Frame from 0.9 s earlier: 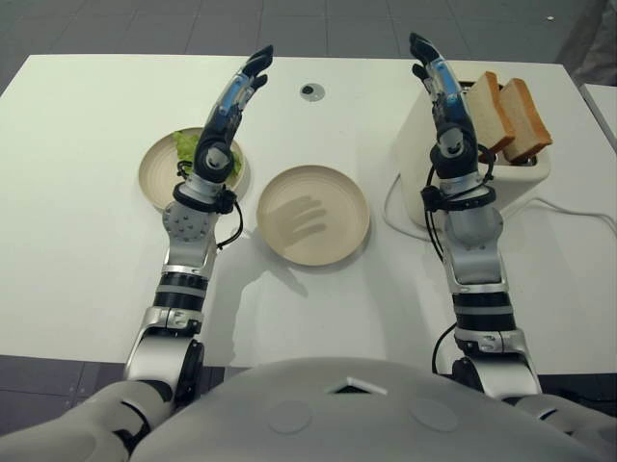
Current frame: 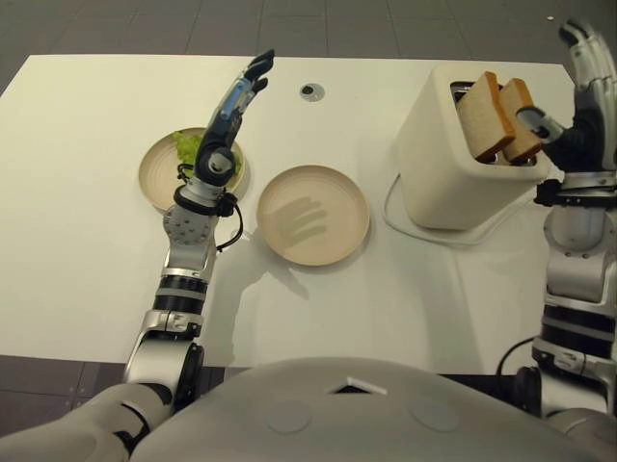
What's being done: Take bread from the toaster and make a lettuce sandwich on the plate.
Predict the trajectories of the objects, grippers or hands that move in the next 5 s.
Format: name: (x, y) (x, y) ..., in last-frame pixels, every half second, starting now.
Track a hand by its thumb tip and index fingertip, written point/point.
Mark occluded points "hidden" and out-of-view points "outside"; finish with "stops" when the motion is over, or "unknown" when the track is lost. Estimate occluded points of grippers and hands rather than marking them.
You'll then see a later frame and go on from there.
slice of white bread: (513, 125) (513, 121) (527, 101) (545, 69) (426, 133) (335, 200) (326, 223) (322, 232) stops
green lettuce leaf: (206, 161) (206, 161) (206, 161) (206, 161) (210, 161) (228, 158) (255, 152) (303, 192) (335, 230) (328, 225) (328, 225)
round beige plate: (313, 215) (313, 215) (313, 215) (313, 215) (313, 215) (317, 219) (324, 226) stops
left robot hand: (221, 164)/(272, 53) (220, 161)/(265, 50) (229, 149)/(251, 48) (216, 162)/(213, 91) (201, 178)/(198, 146) (210, 177)/(214, 155) (231, 170)/(234, 142) (277, 200)/(284, 173) (309, 225)/(319, 201) (299, 218)/(311, 175) (298, 224)/(315, 155)
right robot hand: (520, 114)/(569, 23) (523, 127)/(547, 91) (552, 91)/(574, 69) (588, 61)/(604, 44) (446, 120)/(450, 102) (350, 164)/(343, 126) (365, 159)/(349, 91) (479, 142)/(451, 39) (542, 132)/(524, 35) (479, 142)/(493, 91) (492, 135)/(510, 93)

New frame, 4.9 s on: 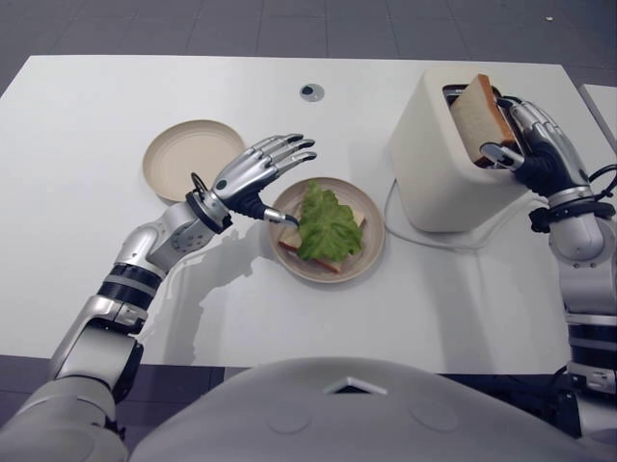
slice of white bread: (322, 232) (322, 232) (322, 232) (322, 232) (323, 232) (325, 232) (325, 220) (324, 208) (322, 204) (313, 190) (303, 161)
slice of white bread: (481, 123) (516, 82) (453, 100) (356, 171) (327, 209) (330, 218) (325, 209) (320, 198) (317, 193) (308, 182) (300, 153)
green lettuce leaf: (328, 225) (328, 225) (328, 225) (328, 227) (329, 228) (330, 228) (329, 215) (327, 203) (325, 199) (319, 188) (311, 157)
round beige plate: (327, 229) (327, 229) (327, 229) (327, 229) (327, 229) (328, 228) (327, 218) (325, 207) (323, 203) (316, 189) (307, 157)
left robot hand: (298, 224)/(315, 155) (299, 225)/(316, 156) (251, 200)/(291, 105) (193, 230)/(298, 130) (196, 274)/(321, 191) (229, 293)/(333, 226) (269, 285)/(335, 231) (295, 271)/(334, 222) (279, 288)/(306, 260) (273, 268)/(286, 258) (279, 189)/(305, 124)
right robot hand: (483, 148)/(498, 101) (530, 81)/(556, 58) (480, 84)/(512, 71) (369, 154)/(383, 133) (326, 191)/(326, 165) (325, 197)/(324, 171) (332, 182)/(317, 151) (357, 125)/(321, 102) (370, 196)/(336, 187) (340, 259)/(326, 250) (355, 145)/(350, 112)

